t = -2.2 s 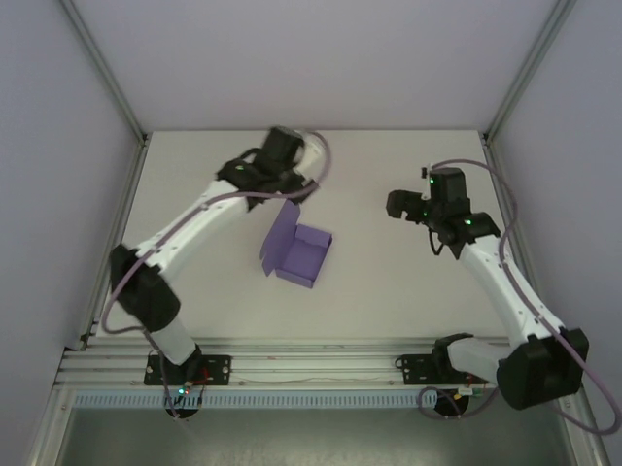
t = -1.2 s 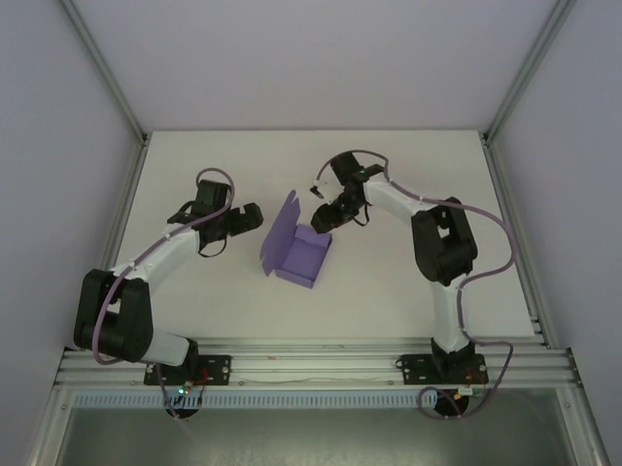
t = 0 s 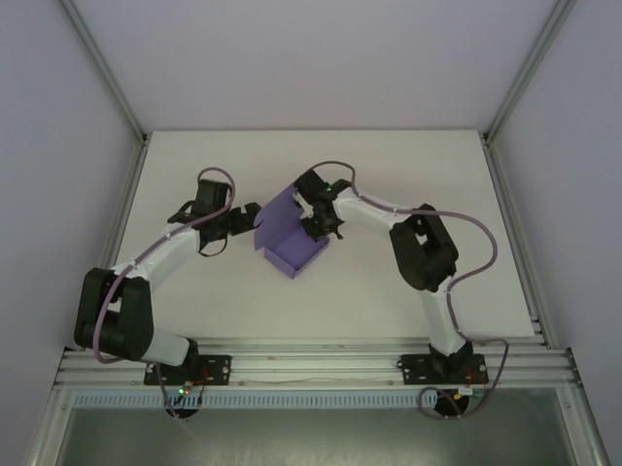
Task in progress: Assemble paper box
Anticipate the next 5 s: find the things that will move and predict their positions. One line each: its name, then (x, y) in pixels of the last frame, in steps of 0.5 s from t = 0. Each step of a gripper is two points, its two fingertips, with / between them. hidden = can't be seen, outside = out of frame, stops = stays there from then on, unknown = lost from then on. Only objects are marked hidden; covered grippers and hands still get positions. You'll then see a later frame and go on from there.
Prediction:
purple paper box: (292, 234) (295, 229) (307, 209) (309, 192) (306, 192) (304, 191) (318, 193) (334, 203) (331, 217) stops
robot's left gripper: (229, 223)/(259, 215) (224, 223)/(255, 215) (224, 218)/(254, 210) (260, 202)/(281, 198) (282, 199)/(300, 202) (275, 197)/(297, 199) (255, 207)/(282, 206) (235, 208)/(266, 205) (237, 210)/(267, 208) (246, 200)/(274, 201) (271, 179)/(292, 197)
robot's right gripper: (311, 235)/(314, 233) (318, 227)/(318, 227) (330, 210)/(330, 210) (325, 189)/(325, 189) (312, 196)/(312, 196) (308, 192)/(308, 192) (351, 189)/(351, 189) (356, 227)/(356, 227) (346, 238)/(360, 236) (340, 223)/(365, 218) (353, 210)/(379, 187)

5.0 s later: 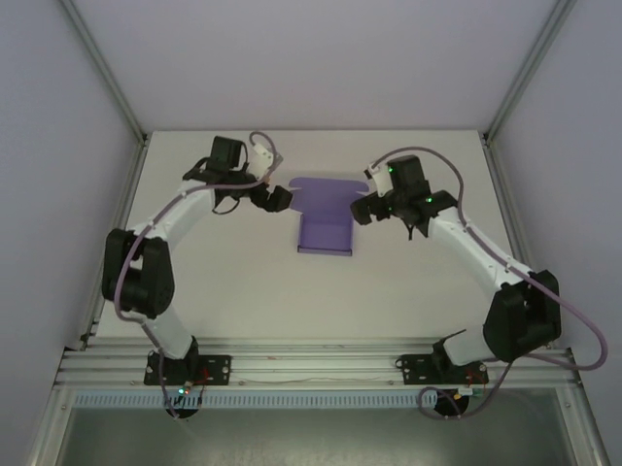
purple paper box: (328, 217) (328, 217) (328, 220) (328, 212) (327, 189) (326, 192) (326, 196) (324, 206) (320, 213) (315, 216) (317, 220)
robot's left gripper: (271, 179)/(292, 197) (293, 185)/(301, 206) (296, 199)/(297, 202) (297, 194)/(298, 194) (300, 176)/(301, 176) (304, 175)/(304, 175) (308, 183)/(308, 183) (297, 207)/(310, 207) (275, 195)/(307, 194) (272, 196)/(298, 186) (289, 210)/(302, 202)
robot's right gripper: (353, 210)/(379, 188) (350, 203)/(360, 180) (357, 204)/(359, 198) (356, 196)/(356, 196) (345, 176)/(345, 176) (341, 178)/(341, 178) (345, 188)/(345, 188) (348, 203)/(348, 203) (344, 208)/(344, 208) (334, 210)/(334, 210) (333, 222)/(336, 220)

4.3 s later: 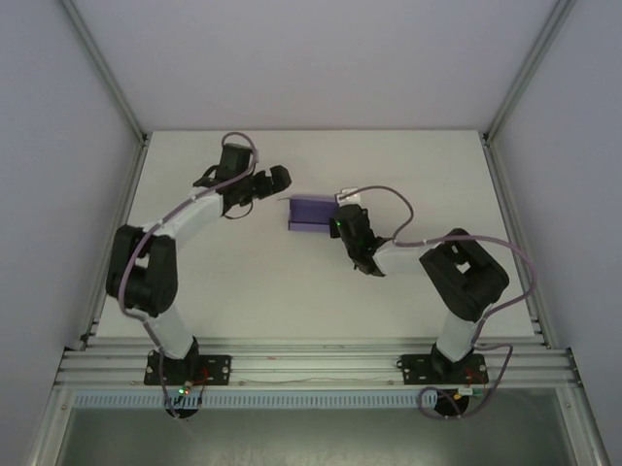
purple paper box: (315, 215) (316, 219) (318, 223) (317, 227) (317, 230) (318, 232) (322, 233) (323, 235) (320, 233) (322, 230) (326, 226)
robot's left gripper: (260, 188)/(288, 179) (287, 204)/(303, 196) (295, 211)/(304, 206) (296, 211)/(302, 208) (296, 211)/(302, 209) (296, 212)/(304, 210) (296, 214)/(307, 211) (295, 227)/(304, 224) (296, 224)/(298, 223) (295, 222)/(296, 221) (277, 196)/(298, 197)
robot's right gripper: (336, 209)/(336, 209) (333, 213)/(333, 213) (330, 235)/(344, 227) (331, 248)/(360, 232) (333, 220)/(362, 220) (335, 224)/(348, 226) (337, 223)/(346, 224) (336, 223)/(346, 225) (334, 216)/(353, 224) (328, 223)/(339, 231) (331, 218)/(337, 225)

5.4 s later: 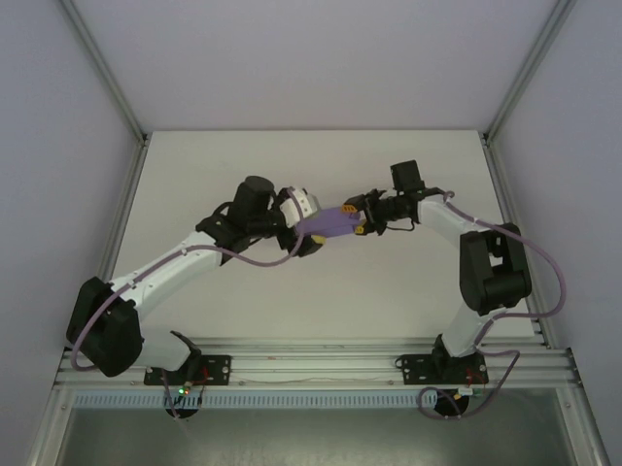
purple paper box: (329, 223) (328, 223) (328, 222) (328, 219) (325, 220) (322, 226) (319, 234) (317, 241) (317, 241) (317, 238) (318, 235)
robot's left gripper: (309, 201)/(323, 236) (301, 209)/(308, 244) (306, 216)/(309, 236) (308, 212)/(310, 227) (303, 216)/(305, 230) (299, 225)/(299, 237) (300, 234)/(299, 245) (301, 236)/(301, 247) (301, 236)/(301, 247) (303, 234)/(303, 245) (303, 230)/(305, 241)
robot's right gripper: (339, 212)/(344, 223) (338, 216)/(342, 228) (338, 216)/(341, 230) (339, 209)/(343, 226) (352, 191)/(360, 224) (392, 184)/(423, 185) (354, 234)/(367, 208) (342, 224)/(348, 212) (343, 226)/(346, 221) (341, 222)/(341, 222) (339, 217)/(339, 217)

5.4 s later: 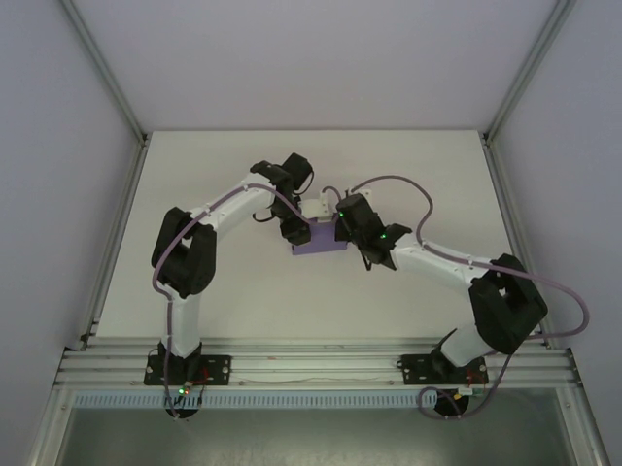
robot's left gripper: (305, 229)/(307, 240) (305, 228)/(307, 239) (305, 221)/(310, 241) (292, 203)/(305, 229) (284, 212)/(289, 217) (286, 213)/(289, 217) (289, 215)/(290, 215) (293, 216)/(294, 216) (293, 221)/(294, 221) (291, 227)/(292, 227) (284, 225)/(291, 226)

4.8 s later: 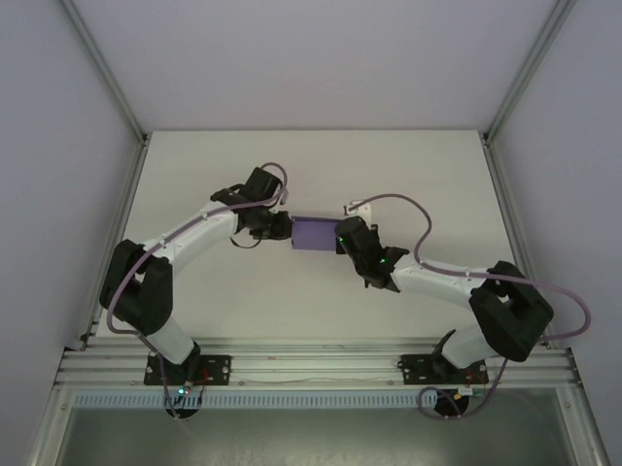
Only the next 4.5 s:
robot's left gripper: (284, 231)/(289, 231) (280, 211)/(296, 211) (286, 217)/(298, 216) (293, 219)/(299, 218) (297, 222)/(301, 221) (298, 223)/(302, 222) (298, 223)/(302, 222) (298, 224)/(302, 223) (300, 223)/(301, 223) (296, 216)/(307, 213)
robot's right gripper: (343, 227)/(343, 227) (343, 227)/(343, 227) (342, 227)/(342, 227) (343, 227)/(343, 227) (336, 224)/(348, 219) (346, 214)/(359, 212) (349, 222)/(355, 222) (350, 227)/(352, 227) (351, 224)/(351, 224) (346, 218)/(355, 217)

